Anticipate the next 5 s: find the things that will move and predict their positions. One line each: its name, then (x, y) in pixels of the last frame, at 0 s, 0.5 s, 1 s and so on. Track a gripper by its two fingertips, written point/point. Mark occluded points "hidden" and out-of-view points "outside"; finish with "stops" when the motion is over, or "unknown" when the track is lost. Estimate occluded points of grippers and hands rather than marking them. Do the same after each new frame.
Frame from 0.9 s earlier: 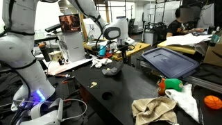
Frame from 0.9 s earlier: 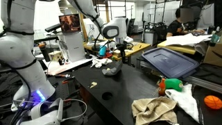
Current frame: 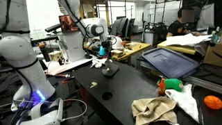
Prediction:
grey cloth: (110, 69) (106, 70) stops
gripper: (110, 59)/(109, 59) (101, 65)/(100, 65) (100, 68)/(96, 67) (104, 65)/(102, 62) (108, 63)/(107, 62) (110, 66)/(110, 66) (108, 70)/(108, 70) (107, 74)/(107, 74) (107, 74)/(107, 74) (108, 73)/(108, 73) (108, 71)/(108, 71)

